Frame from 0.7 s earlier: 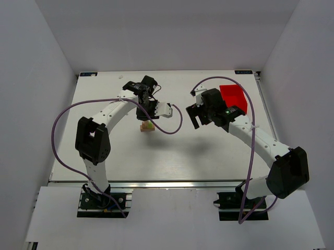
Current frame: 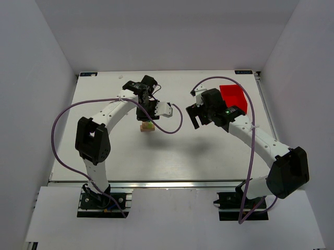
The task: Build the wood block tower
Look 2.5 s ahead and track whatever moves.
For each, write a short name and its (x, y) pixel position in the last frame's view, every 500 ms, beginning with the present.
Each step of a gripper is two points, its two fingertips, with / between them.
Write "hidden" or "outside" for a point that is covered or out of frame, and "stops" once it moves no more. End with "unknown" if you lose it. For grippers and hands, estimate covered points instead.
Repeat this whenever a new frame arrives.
robot's left gripper: (146, 114)/(145, 121) (146, 111)/(145, 122) (147, 107)/(147, 122) (147, 105)/(147, 121) (147, 105)/(147, 121) (153, 96)/(154, 112)

